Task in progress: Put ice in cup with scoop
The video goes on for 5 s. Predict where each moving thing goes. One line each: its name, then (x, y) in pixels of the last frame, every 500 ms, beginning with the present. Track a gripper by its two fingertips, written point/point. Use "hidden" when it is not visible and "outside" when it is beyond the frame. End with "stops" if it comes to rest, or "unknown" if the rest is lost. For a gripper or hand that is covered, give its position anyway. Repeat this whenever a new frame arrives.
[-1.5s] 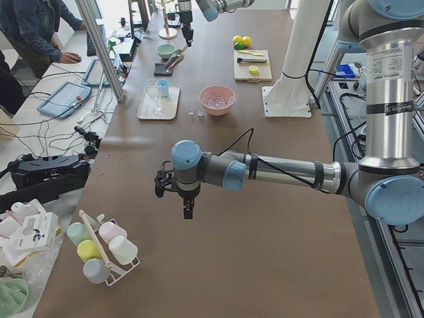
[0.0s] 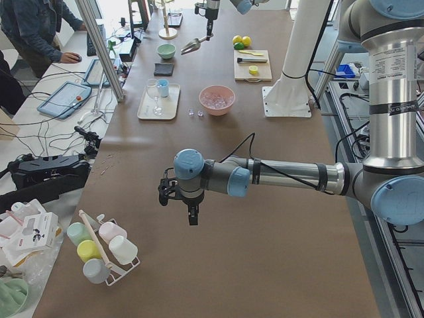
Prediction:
metal scoop: (193, 45) (197, 50) (200, 54) (202, 57) (203, 59) (205, 61) (206, 61) (207, 62) stops
robot's left gripper: (195, 220)/(195, 198) (194, 221)/(194, 198) (193, 220)/(194, 198) (194, 220)/(195, 198) (194, 219)/(195, 197) (192, 219)/(193, 197) (188, 227)/(191, 205) (194, 234)/(197, 209) (196, 231)/(199, 206) stops
robot's right gripper: (210, 42)/(210, 40) (214, 48)/(214, 46) (216, 53)/(217, 51) (216, 59)/(216, 57) (218, 61)/(218, 59) (220, 62)/(221, 60) (222, 62)/(222, 61) (223, 64)/(224, 58) (223, 62)/(224, 55) (220, 54)/(220, 47) (220, 40)/(220, 34)

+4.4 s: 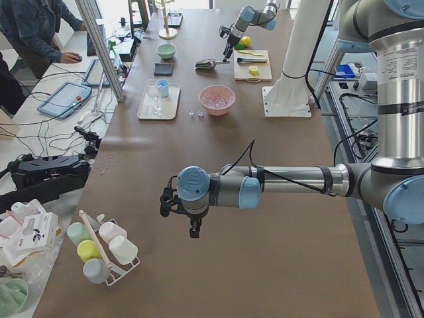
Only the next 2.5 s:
robot's right gripper: (220, 56)/(220, 49) (220, 44)/(220, 38) (219, 25)/(218, 18) (221, 7)/(220, 2) stops

